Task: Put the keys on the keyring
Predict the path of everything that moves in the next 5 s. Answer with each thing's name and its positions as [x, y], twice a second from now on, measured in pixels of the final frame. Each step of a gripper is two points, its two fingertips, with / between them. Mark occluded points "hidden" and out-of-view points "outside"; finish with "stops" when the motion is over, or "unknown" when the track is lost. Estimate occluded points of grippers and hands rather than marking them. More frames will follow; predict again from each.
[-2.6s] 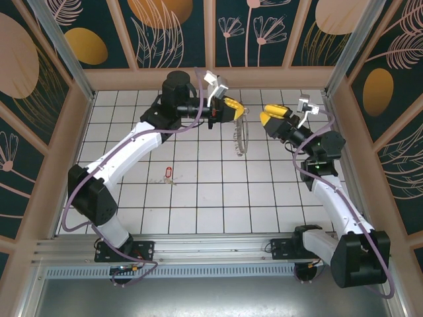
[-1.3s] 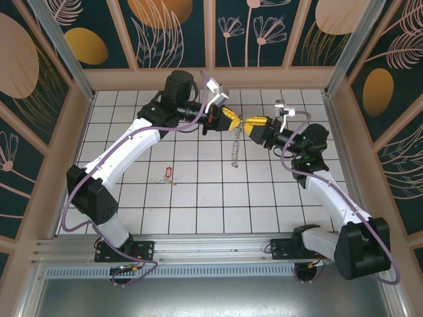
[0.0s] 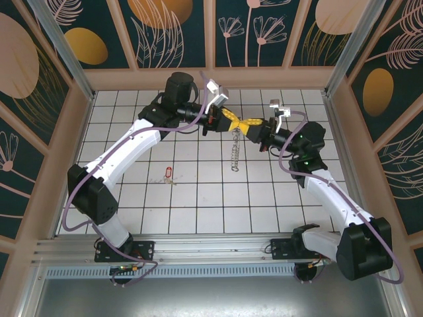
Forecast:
large metal keyring with clips: [236, 145] [247, 138] [242, 133] [244, 132] [245, 134] [246, 135] [247, 136] [247, 137] [245, 139] stops
robot's left gripper: [238, 123]/[238, 123] [231, 110]/[233, 115] [235, 107]/[236, 111] [238, 109]/[238, 112] [241, 112]/[241, 115] [243, 112]/[243, 113] [244, 112]/[244, 112] [246, 120]/[246, 120] [245, 121]/[245, 121] [243, 126]/[243, 126] [243, 124]/[243, 124]
robot's right gripper: [240, 124]/[240, 124] [247, 117]/[247, 117] [247, 111]/[247, 111] [246, 110]/[246, 110] [246, 110]/[246, 110] [246, 109]/[246, 109] [247, 110]/[248, 106] [263, 110]/[266, 103] [261, 122]/[265, 117] [260, 126]/[263, 122] [254, 126]/[255, 123]

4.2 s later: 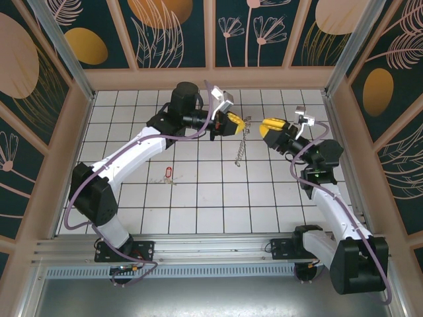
large metal keyring with clips: [243, 141] [242, 143] [245, 142] [245, 140] [243, 138] [243, 139] [245, 139] [243, 140] [239, 141] [241, 139] [208, 108]
robot's left gripper: [243, 125]/[243, 125] [242, 125]/[242, 126] [244, 122]/[244, 122] [244, 120]/[244, 120] [244, 120]/[244, 120] [243, 120]/[243, 120] [243, 118]/[244, 121] [243, 117]/[244, 121] [244, 119]/[244, 119] [238, 114]/[238, 114] [205, 91]/[205, 91]
robot's right gripper: [261, 125]/[264, 121] [257, 127]/[259, 123] [252, 126]/[253, 122] [251, 121]/[253, 118] [250, 119]/[250, 118] [249, 118]/[249, 118] [249, 117]/[249, 117] [248, 118]/[248, 118] [247, 118]/[247, 118] [259, 119]/[262, 114] [231, 149]/[237, 149]

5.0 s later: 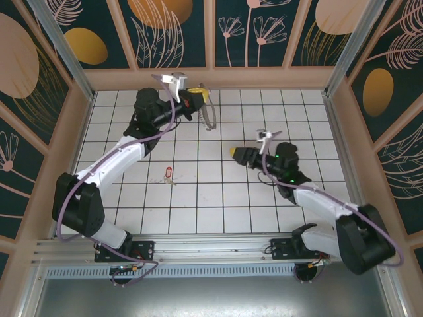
large metal keyring with clips: [208, 108] [184, 102] [165, 101] [155, 98] [161, 102] [161, 102] [158, 102] [162, 108] [189, 133] [217, 149] [225, 150]
key with red tag: [169, 176] [169, 176] [169, 176] hidden hidden hidden hidden hidden [235, 139] [243, 132] [248, 159]
robot's left gripper: [206, 92]/[206, 92] [174, 80]/[174, 80] [150, 76]/[150, 76] [146, 78]/[146, 78] [146, 79]/[146, 79] [146, 80]/[146, 80] [148, 81]/[148, 81] [156, 91]/[156, 91] [182, 113]/[182, 113] [207, 129]/[207, 129] [218, 133]/[218, 133]
robot's right gripper: [231, 149]/[238, 149] [188, 161]/[197, 159] [166, 171]/[175, 168] [164, 176]/[173, 173] [164, 177]/[173, 173] [166, 177]/[170, 175] [174, 176]/[175, 175] [207, 146]/[207, 146] [238, 133]/[239, 133] [247, 131]/[247, 131] [252, 156]/[252, 156]

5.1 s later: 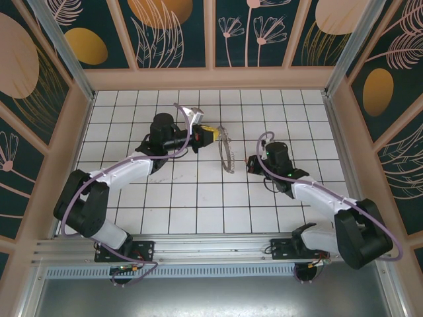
large metal keyring with clips: [226, 150] [215, 145] [211, 146] [219, 146] [212, 146] stops
key with red tag: [249, 164] [241, 173] [241, 173] [241, 173] hidden hidden hidden hidden hidden hidden hidden
robot's right gripper: [250, 160]/[250, 160] [244, 175]/[244, 175] [242, 173]/[247, 174] [239, 175]/[246, 175] stops

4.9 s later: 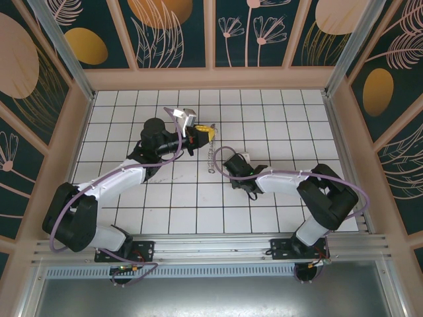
large metal keyring with clips: [212, 148] [215, 149] [218, 150] [222, 151] [234, 151] [239, 150] [241, 150] [242, 151] [238, 152] stops
key with red tag: hidden hidden hidden [253, 141] [252, 142] [249, 143] [245, 142] stops
robot's left gripper: [213, 131]/[214, 132] [214, 132]/[214, 132] [215, 133]/[215, 134] [226, 133]/[226, 133] [235, 136]/[235, 136] [239, 133]/[239, 133] [240, 133]/[240, 133] stops
robot's right gripper: [239, 176]/[243, 176] [242, 171]/[242, 171] [255, 144]/[255, 144] [255, 138]/[255, 138] [257, 137]/[257, 137] [253, 139]/[253, 139] [247, 138]/[247, 138] stops

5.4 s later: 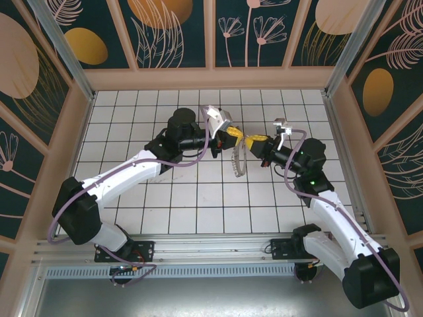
large metal keyring with clips: [239, 152] [237, 153] [241, 150] [239, 143] [238, 137] [235, 134] [233, 133] [235, 133] [234, 133] [236, 133] [237, 132]
key with red tag: [245, 142] [243, 143] [242, 141] [242, 133] [241, 126] stops
robot's left gripper: [242, 135]/[242, 135] [240, 135]/[240, 135] [240, 131]/[240, 131] [240, 125]/[241, 125] [237, 116]/[237, 116] [237, 117]/[237, 117] [238, 112]/[238, 113] [239, 112]/[239, 112] [239, 111]/[239, 111] [239, 111]/[239, 111] [231, 103]/[233, 107]
robot's right gripper: [247, 139]/[247, 139] [245, 140]/[245, 140] [244, 139]/[244, 139] [243, 135]/[243, 135] [254, 135]/[258, 132] [256, 123]/[259, 121] [249, 114]/[251, 111] [245, 114]/[246, 112] [243, 114]/[243, 113] stops

